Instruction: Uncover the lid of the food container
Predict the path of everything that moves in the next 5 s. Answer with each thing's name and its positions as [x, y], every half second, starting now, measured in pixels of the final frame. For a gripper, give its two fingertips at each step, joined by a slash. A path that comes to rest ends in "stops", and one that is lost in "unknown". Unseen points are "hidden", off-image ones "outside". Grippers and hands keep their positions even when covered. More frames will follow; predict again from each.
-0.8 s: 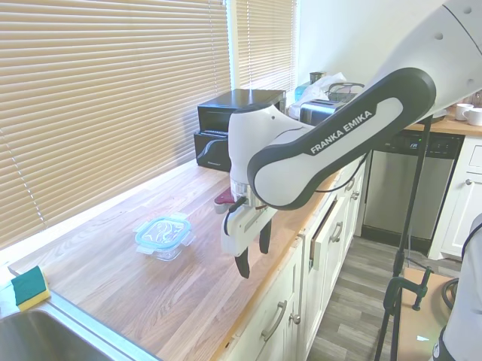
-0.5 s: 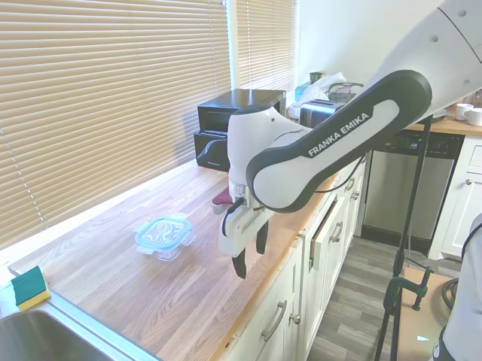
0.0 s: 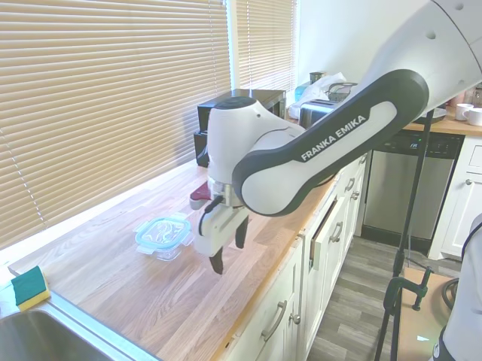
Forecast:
clear lid with teal rim: [163, 233] [163, 233] hidden hidden hidden hidden hidden hidden [167, 224] [174, 209] [185, 195]
robot gripper: [220, 274]/[240, 248] [165, 272]/[189, 243] [154, 269]/[176, 241] [147, 265]/[167, 239] [140, 261]/[158, 239] [144, 252]/[148, 247] [143, 243]/[147, 240] [142, 235]/[146, 231] [144, 224]/[147, 220] [158, 197]/[162, 194] [176, 178]/[181, 176]

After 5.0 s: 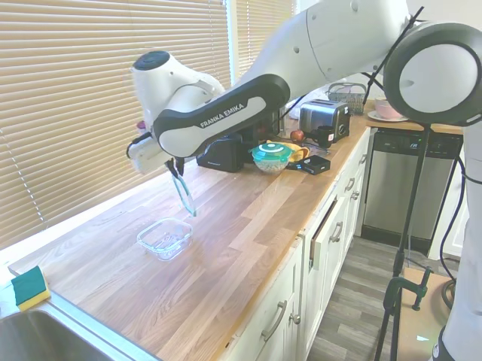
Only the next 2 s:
clear lid with teal rim: [185, 195] [192, 201] [215, 212] [226, 222] [221, 229]
robot gripper: [176, 178]/[181, 176] [189, 182]/[193, 181] [227, 200]/[232, 199] [242, 213]/[247, 212] [238, 219]/[246, 218]

